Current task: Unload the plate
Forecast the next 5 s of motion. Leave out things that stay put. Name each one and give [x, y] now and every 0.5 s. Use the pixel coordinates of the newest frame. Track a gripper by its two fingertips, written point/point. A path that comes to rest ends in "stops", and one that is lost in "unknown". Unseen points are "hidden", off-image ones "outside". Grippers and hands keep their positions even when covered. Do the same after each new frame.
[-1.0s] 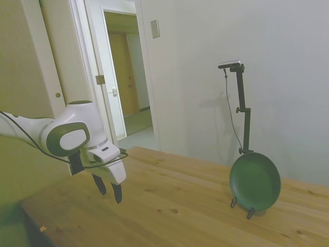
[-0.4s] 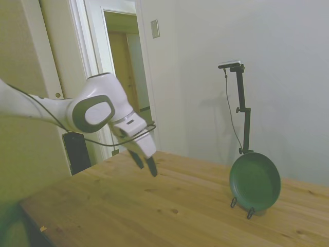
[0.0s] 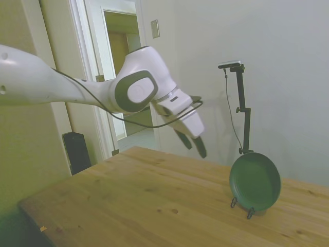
green plate: [255, 182] [255, 182] [255, 182] [255, 182] [255, 182] [255, 182] [256, 182] [263, 179] [270, 177] [260, 154] [206, 141]
black wire plate stand: [251, 192] [251, 192] [251, 192] [251, 192] [251, 192] [251, 192] [252, 193] [257, 193] [263, 194] stops
gripper: [199, 157]/[186, 149] [229, 150]/[215, 141] [235, 150]/[224, 137] [251, 157]/[242, 141] [258, 160]/[250, 143] [259, 163]/[251, 146] [262, 163]/[256, 151] [261, 159]/[259, 153] [261, 152]/[261, 151] [250, 128]/[250, 128] [198, 119]/[198, 119]

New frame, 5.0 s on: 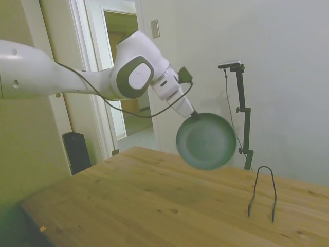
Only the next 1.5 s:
green plate: [206, 141] [200, 161] [194, 181] [189, 201]
gripper: [198, 119]/[198, 119] [167, 159]/[167, 159] [182, 182]/[182, 182] [185, 184]/[185, 184]

